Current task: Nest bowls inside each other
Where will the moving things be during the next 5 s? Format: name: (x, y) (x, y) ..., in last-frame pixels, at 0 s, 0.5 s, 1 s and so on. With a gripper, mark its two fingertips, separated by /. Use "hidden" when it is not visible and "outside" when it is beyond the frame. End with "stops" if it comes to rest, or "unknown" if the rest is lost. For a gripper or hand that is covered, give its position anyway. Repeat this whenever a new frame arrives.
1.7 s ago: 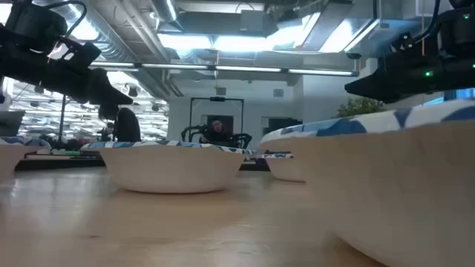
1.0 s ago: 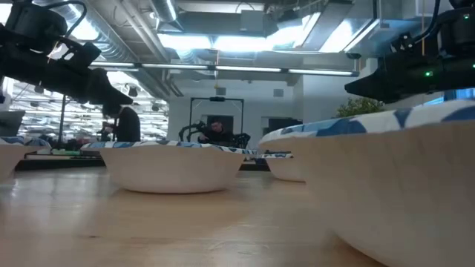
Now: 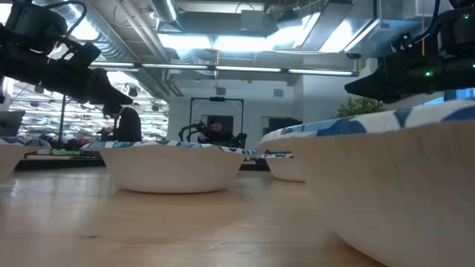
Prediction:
robot's right gripper: (343, 88)/(345, 90) (343, 88)/(345, 90) (343, 88)/(345, 90) (343, 88)/(345, 90) (341, 83)/(341, 87) (319, 67)/(320, 71) (312, 60)/(313, 65) (313, 64)/(314, 71) (325, 102)/(327, 107) (339, 122)/(341, 127) (349, 134)/(352, 141)

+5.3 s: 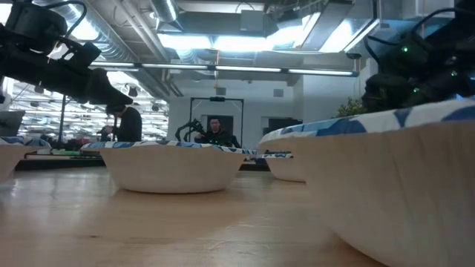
blue-patterned paper bowl: (309, 166) (309, 166) (309, 166) (303, 166) (306, 157) (298, 156) (278, 139) (260, 108) (239, 86) (210, 88) (196, 104)
robot's right gripper: (351, 142)/(354, 150) (354, 144)/(357, 152) (351, 149)/(354, 158) (340, 148)/(343, 158) (338, 156)/(340, 163) (336, 154)/(336, 155) (311, 120)/(311, 120) (295, 80)/(295, 80) (283, 69)/(283, 69) (249, 51)/(249, 51) (229, 83)/(229, 83)

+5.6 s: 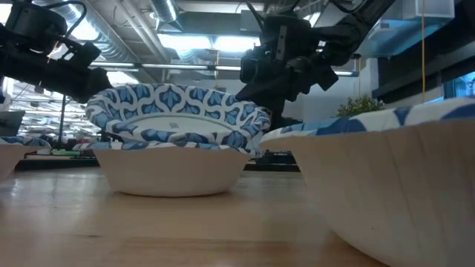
blue-patterned paper bowl: (179, 125) (183, 137) (186, 139) (187, 141) (184, 138) (180, 124) (176, 106) (174, 101) (176, 118) (179, 135) (179, 142)
blue-patterned paper bowl: (170, 168) (168, 168) (166, 168) (165, 168) (171, 164) (176, 164) (176, 167) (178, 168) (183, 168) (187, 168) (187, 168)
robot's right gripper: (238, 99)/(238, 100) (238, 98)/(237, 105) (240, 106)/(240, 115) (236, 97)/(235, 119) (235, 105)/(235, 113) (237, 106)/(237, 107) (230, 79)/(230, 79) (237, 69)/(237, 69) (233, 86)/(232, 93) (230, 90)/(230, 99) (235, 112)/(236, 119)

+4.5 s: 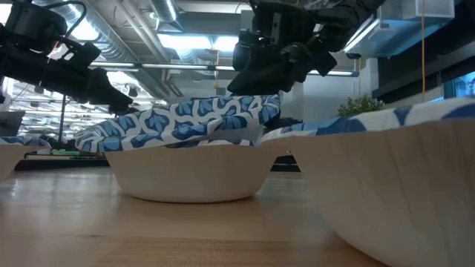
blue-patterned paper bowl: (179, 135) (179, 142) (179, 149) stops
robot's right gripper: (230, 90)/(230, 99) (235, 112)/(236, 119) (232, 120)/(233, 125) (224, 106)/(226, 111) (241, 113)/(242, 118) (244, 137)/(247, 142) (243, 141)/(245, 145) (254, 147)/(256, 152) (248, 142)/(250, 147) stops

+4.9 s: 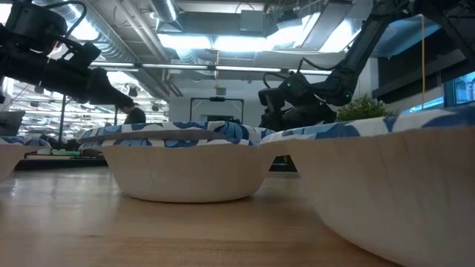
robot's right gripper: (246, 142)/(247, 147) (246, 141)/(248, 146) (246, 142)/(248, 148) (245, 145)/(247, 150) (244, 143)/(246, 148) (243, 142)/(245, 147) (243, 140)/(245, 146) (241, 139)/(247, 152) (240, 139)/(246, 153) stops

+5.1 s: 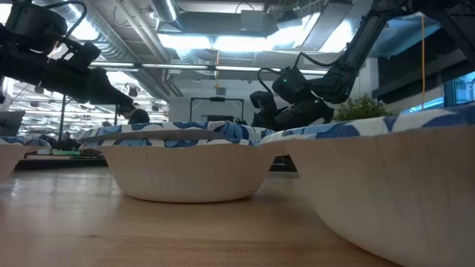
blue-patterned paper bowl: hidden hidden hidden hidden hidden hidden hidden (180, 131) (174, 108) (188, 100) (202, 93)
robot's right gripper: (237, 143)/(243, 156) (236, 145)/(243, 157) (223, 142)/(230, 154) (224, 144)/(225, 145) (225, 145)/(228, 151) (216, 150)/(224, 165) (213, 154)/(217, 161) (211, 146)/(211, 146) (218, 123)/(219, 123) (231, 109)/(231, 109) (251, 94)/(251, 95)

